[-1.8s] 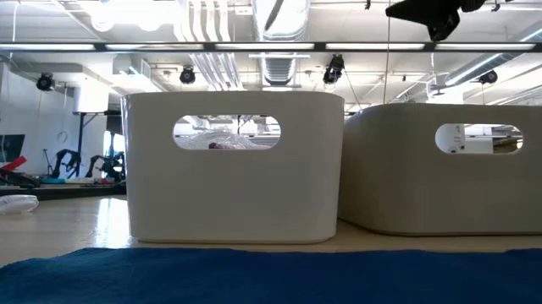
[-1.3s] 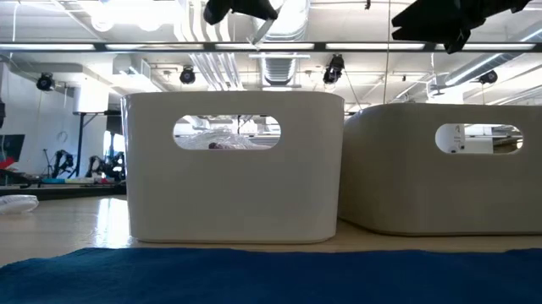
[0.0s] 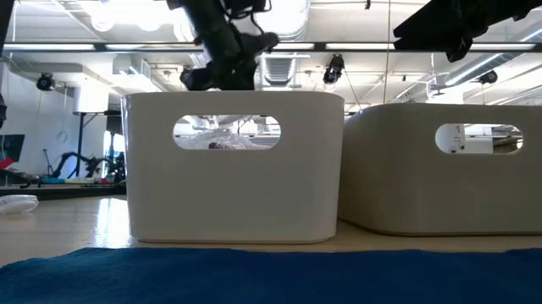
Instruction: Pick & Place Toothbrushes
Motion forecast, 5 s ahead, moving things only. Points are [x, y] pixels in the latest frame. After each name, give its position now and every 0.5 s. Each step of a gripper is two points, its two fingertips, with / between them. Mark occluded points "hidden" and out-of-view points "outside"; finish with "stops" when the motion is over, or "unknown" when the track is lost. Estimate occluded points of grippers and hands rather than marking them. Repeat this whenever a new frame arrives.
robot's left gripper: [251, 108]/[253, 108] [246, 135]/[248, 135] [240, 144]/[242, 143] [245, 157]/[247, 157] [245, 157]/[252, 154] [249, 142]/[263, 133] [218, 102]/[230, 91] [159, 75]/[170, 64] [51, 104]/[64, 93] outside outside

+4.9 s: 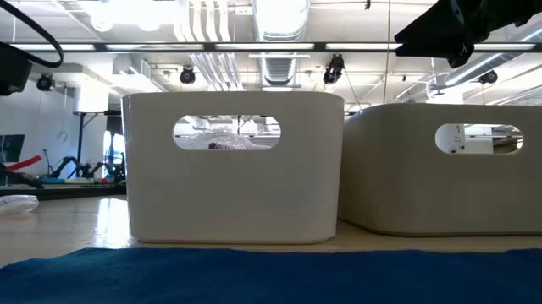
toothbrush in clear wrapper: [12, 204] [12, 204] [13, 204] [16, 204] [24, 175] [64, 94] [192, 11] [241, 45] [243, 84] [238, 114] [231, 136]
robot's left gripper: outside outside outside outside outside [74, 95]/[75, 94] [219, 14]/[221, 11] [257, 50]/[259, 48] [267, 92]/[270, 90] [261, 109]/[264, 107] [252, 148]/[256, 147]
robot's right gripper: [394, 42]/[395, 53] [394, 42]/[395, 53] [394, 42]/[395, 54] [395, 44]/[395, 53] [395, 45]/[395, 52] [395, 47]/[395, 51] [395, 48]/[395, 51] [394, 44]/[394, 49] [411, 43]/[410, 45] [420, 47]/[420, 49] [421, 47]/[420, 50]

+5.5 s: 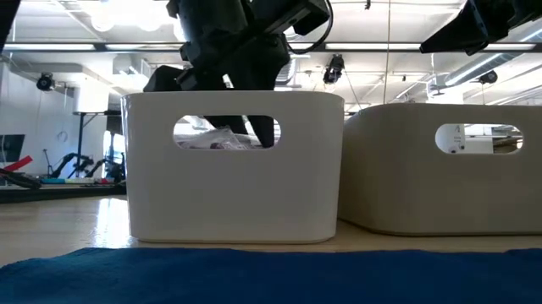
robot's left gripper: [243, 152]/[262, 145] [240, 89]/[261, 74] [220, 27]/[233, 22] [202, 65]/[209, 66] [201, 45]/[204, 43] [191, 11]/[195, 8] [192, 12]/[195, 10] [191, 23]/[194, 21] stops
robot's right gripper: [421, 49]/[420, 51] [420, 49]/[420, 51] [417, 49]/[418, 50] [407, 69]/[411, 71] [387, 115]/[394, 118] [370, 146]/[380, 149] [349, 155]/[359, 157] [345, 172]/[357, 174] [352, 187]/[362, 187] [349, 192]/[356, 192] [352, 198]/[357, 198]

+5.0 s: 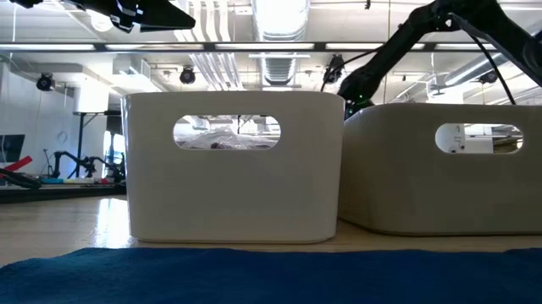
wrapped purple toothbrush: hidden hidden hidden hidden [350, 42] [345, 8] [362, 17] [362, 7] [362, 6] [359, 6] [347, 6]
robot's left gripper: [191, 23]/[194, 21] [191, 23]/[194, 21] [191, 23]/[194, 21] [191, 23]/[194, 21] [197, 28]/[198, 25] [226, 18]/[228, 13] outside outside outside outside outside
robot's right gripper: [352, 198]/[357, 198] [356, 199]/[356, 199] [354, 177]/[354, 177] [344, 107]/[344, 107] [326, 23]/[326, 23] outside outside outside outside outside outside

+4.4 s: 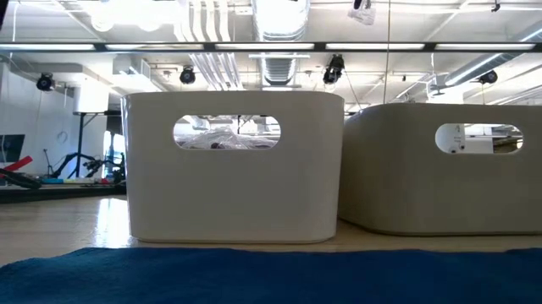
wrapped purple toothbrush: [362, 6] [350, 6] [338, 7] hidden hidden hidden [254, 62] [230, 100] [228, 130] [228, 138] [232, 140]
robot's left gripper: outside outside outside outside outside [278, 23]/[286, 17] [254, 68]/[264, 64] [234, 119]/[245, 115] [219, 140]/[230, 137] [212, 154]/[229, 149] [209, 120]/[243, 100]
robot's right gripper: outside outside outside [421, 22]/[425, 31] [435, 34]/[440, 38] [439, 34]/[445, 38] [439, 37]/[444, 40] stops

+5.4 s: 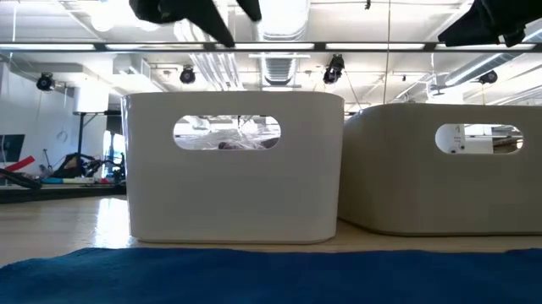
robot's left gripper: [228, 50]/[253, 27] [237, 11]/outside [226, 26]/[227, 24] [173, 38]/[172, 38] [164, 66]/[164, 66] [166, 96]/[166, 96] [163, 109]/[163, 109] [162, 103]/[162, 103] [144, 118]/[144, 118] [138, 81]/[137, 81] [137, 81]/[136, 81]
robot's right gripper: [438, 39]/[445, 43] [439, 39]/[442, 42] [430, 36]/[430, 36] [420, 46]/[420, 46] [410, 39]/[410, 39] [406, 75]/[406, 75] [408, 109]/[408, 109] [409, 114]/[409, 114] [417, 107]/[417, 107] [422, 102]/[422, 102] [424, 86]/[424, 86]

